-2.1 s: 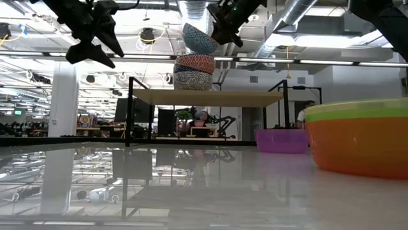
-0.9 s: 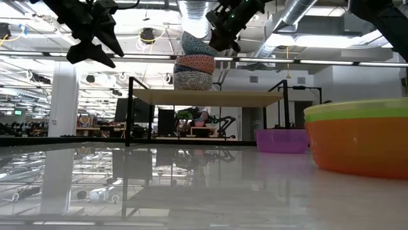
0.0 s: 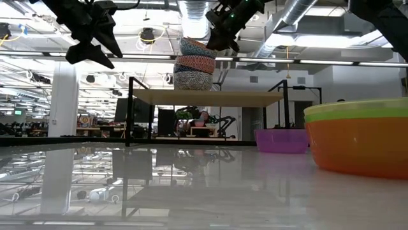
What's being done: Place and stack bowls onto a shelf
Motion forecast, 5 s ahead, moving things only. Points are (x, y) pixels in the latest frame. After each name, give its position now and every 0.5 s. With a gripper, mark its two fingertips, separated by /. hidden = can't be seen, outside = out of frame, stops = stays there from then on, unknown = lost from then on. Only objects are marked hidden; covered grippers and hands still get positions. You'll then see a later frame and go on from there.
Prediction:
teal patterned bowl: (197, 51) (195, 59) (195, 59) stops
robot's left gripper: (114, 67)/(121, 58) (114, 67)/(121, 58) (117, 65)/(124, 55) (125, 57)/(131, 47) stops
robot's right gripper: (205, 53)/(206, 55) (202, 49)/(206, 54) (195, 37)/(199, 42) (195, 41)/(198, 46) (193, 52)/(196, 57) (191, 45)/(195, 49) (210, 42)/(212, 46) (211, 45)/(213, 49) (264, 41)/(266, 47) (284, 83)/(284, 88) (291, 123)/(289, 126)

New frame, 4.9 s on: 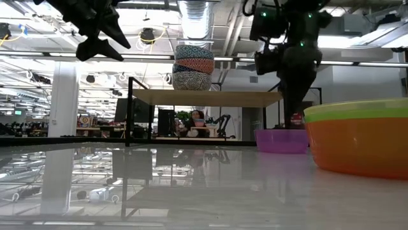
purple plastic bowl: (282, 141) (284, 139) (286, 137) (272, 117) (255, 93) (248, 85) stops
robot's left gripper: (124, 59)/(130, 48) (123, 60)/(129, 50) (123, 60)/(129, 50) (123, 60)/(129, 50) (123, 60)/(129, 50) (122, 61)/(129, 52) (123, 61)/(129, 51) (123, 60)/(128, 50) (116, 65)/(121, 55) stops
robot's right gripper: (289, 117)/(288, 120) (288, 136)/(286, 137) (290, 135)/(290, 135) (256, 41)/(256, 42) (250, 64)/(250, 65) (248, 80)/(247, 81) (253, 38)/(253, 43) (313, 27)/(308, 39) (327, 84)/(319, 90) (338, 79)/(328, 87) (341, 78)/(330, 84)

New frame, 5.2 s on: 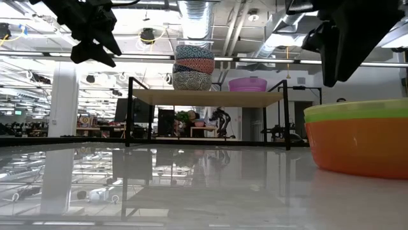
yellow plastic bowl: (373, 130) (372, 129) (371, 129) (370, 129) (369, 130) (369, 130) (385, 130) stops
green plastic bowl: (373, 138) (372, 138) (371, 138) (370, 137) (369, 138) (369, 138) (385, 139) stops
orange plastic bowl: (373, 146) (372, 146) (371, 146) (370, 146) (369, 146) (369, 146) (385, 147) stops
robot's right gripper: (340, 81)/(328, 87) (338, 88)/(329, 94) (333, 100)/(321, 106) (340, 110)/(327, 115) (342, 119)/(330, 121) (348, 126)/(340, 128) (352, 127)/(347, 128) (345, 120)/(341, 121) (350, 127)/(346, 128) (351, 122)/(348, 123) (349, 122)/(346, 123)

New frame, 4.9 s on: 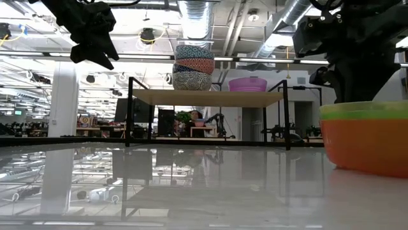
yellow plastic bowl: (384, 129) (380, 130) (369, 117) (334, 49) (335, 31) (296, 20) (252, 38) (250, 65) (251, 78) (250, 83) (249, 84)
green plastic bowl: (384, 137) (380, 138) (369, 125) (333, 57) (291, 80) (231, 130) (219, 136) stops
orange plastic bowl: (384, 146) (380, 146) (369, 133) (332, 65) (290, 88) (231, 134) (219, 140) stops
robot's right gripper: (349, 122)/(347, 122) (346, 122)/(341, 123) (341, 122)/(341, 122) (307, 68)/(307, 68) (318, 63)/(318, 63) (300, 56)/(300, 56) (260, 33)/(260, 33) (260, 67)/(260, 67) (259, 73)/(260, 73) (252, 55)/(256, 58) (254, 34)/(251, 40)

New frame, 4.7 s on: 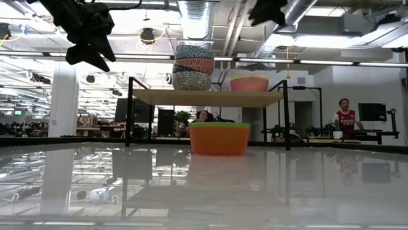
green plastic bowl: (220, 136) (220, 136) (220, 136) (220, 136) (222, 136) (226, 136) (231, 105) (258, 94) (264, 93) (277, 106) (269, 82)
orange plastic bowl: (220, 140) (220, 140) (220, 140) (220, 140) (222, 140) (226, 140) (231, 110) (258, 99) (263, 100) (277, 115) (275, 139)
robot's right gripper: (248, 24)/(251, 30) (250, 62)/(246, 67) (237, 109)/(231, 110) (237, 125)/(230, 125) (234, 128)/(229, 129) (234, 129)/(233, 129) (233, 95)/(233, 95) (270, 81)/(270, 81) (274, 81)/(274, 81) (278, 84)/(278, 84) (269, 58)/(269, 58)

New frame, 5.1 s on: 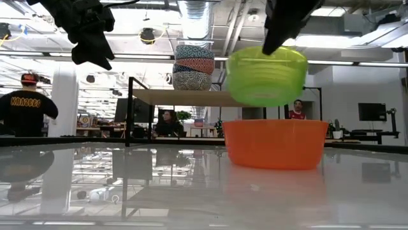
green plastic bowl: (266, 77) (257, 70) (247, 63) (245, 72) (249, 76) (249, 81) stops
orange plastic bowl: (275, 144) (275, 144) (275, 144) (275, 144) (275, 144) (275, 144) (275, 144) (275, 144) (275, 144) (282, 142) (277, 99)
robot's right gripper: (267, 53)/(267, 53) (264, 22)/(264, 22) (244, 51)/(244, 51) (246, 69)/(246, 69) (250, 69)/(250, 69) (240, 43)/(240, 45) (257, 9)/(254, 20) (269, 78)/(266, 88) (272, 121)/(270, 126) (274, 135)/(273, 137) (274, 122)/(274, 122)

